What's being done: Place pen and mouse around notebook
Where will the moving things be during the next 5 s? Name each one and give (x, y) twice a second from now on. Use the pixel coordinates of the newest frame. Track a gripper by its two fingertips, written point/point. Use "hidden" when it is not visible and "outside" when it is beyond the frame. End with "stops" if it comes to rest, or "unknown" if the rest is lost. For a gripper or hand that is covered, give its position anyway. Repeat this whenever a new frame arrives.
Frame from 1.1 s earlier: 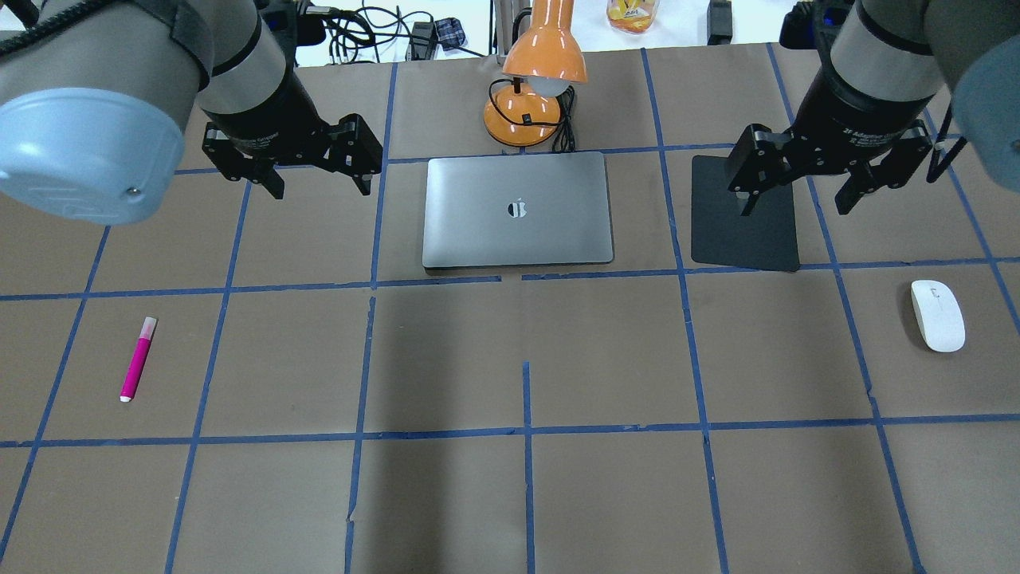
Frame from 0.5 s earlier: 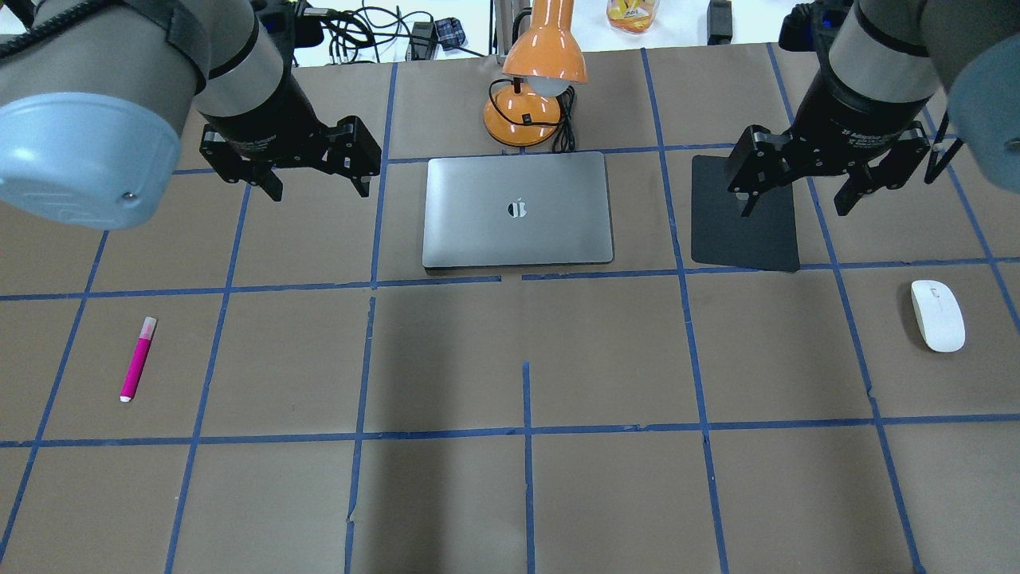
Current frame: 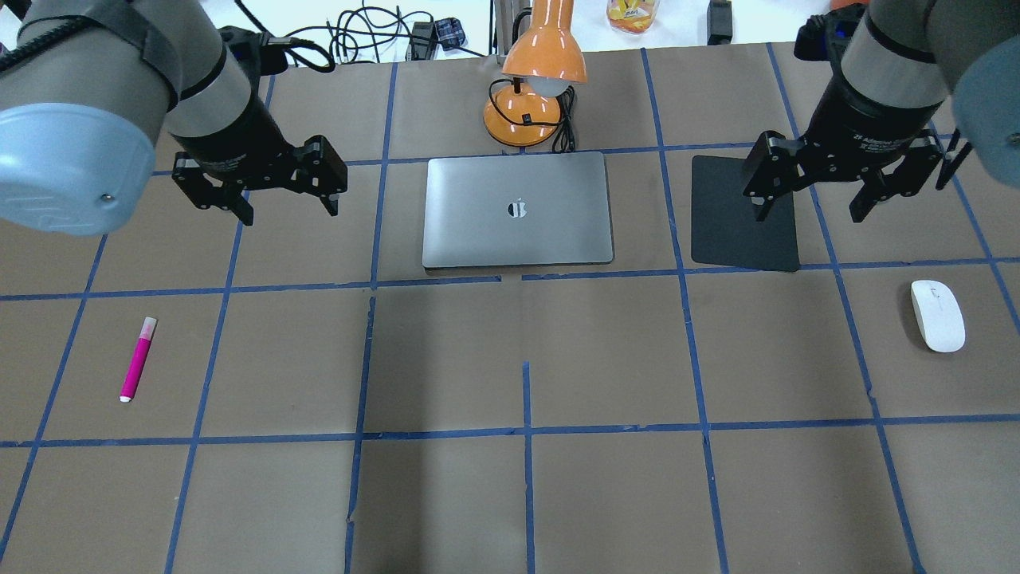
pink pen: (137, 359) (137, 359) (137, 359) (137, 359) (137, 359) (153, 352) (191, 335) (228, 318) (342, 310) (432, 317) (498, 330)
white computer mouse: (937, 316) (937, 316) (937, 316) (937, 316) (937, 316) (937, 316) (937, 316) (937, 316) (936, 316) (942, 305) (951, 290)
robot's left gripper: (255, 219)/(332, 210) (174, 277)/(241, 256) (130, 326)/(190, 305) (96, 356)/(151, 352) (115, 360)/(151, 359) (128, 359)/(142, 358) (133, 353)/(143, 352) (206, 323)/(216, 318) (332, 312)/(340, 305) (467, 308)/(471, 298) (509, 329)/(512, 318)
robot's right gripper: (763, 214)/(851, 215) (867, 213)/(952, 218) (916, 226)/(990, 233) (923, 263)/(990, 270) (913, 292)/(976, 299) (905, 302)/(966, 308) (903, 305)/(963, 312) (904, 311)/(958, 316) (909, 312)/(953, 316) (914, 310)/(954, 314) (927, 291)/(969, 294)

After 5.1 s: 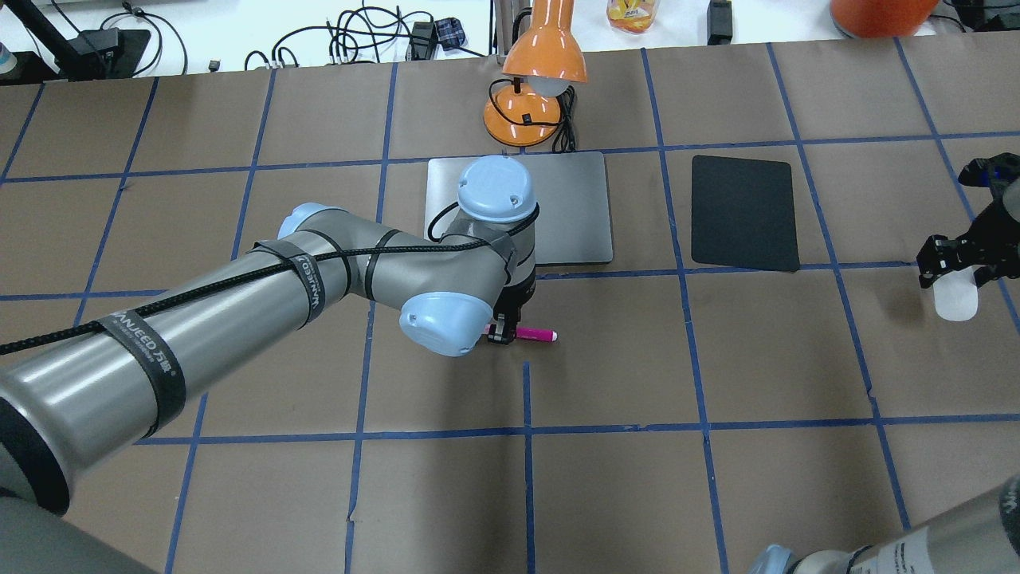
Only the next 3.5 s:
white computer mouse: (953, 287) (889, 239) (833, 214) (761, 190) (752, 195) stops
robot's left gripper: (509, 332)/(512, 320) (489, 323)/(518, 284) (392, 257)/(465, 245) (296, 203)/(379, 203) (271, 194)/(353, 189) (275, 197)/(357, 190) stops
robot's right gripper: (925, 282)/(967, 285) (853, 229)/(894, 231) (766, 190)/(804, 191) (736, 189)/(772, 190) (730, 194)/(766, 195) (717, 176)/(774, 177) (740, 165)/(813, 163) (740, 198)/(826, 194)

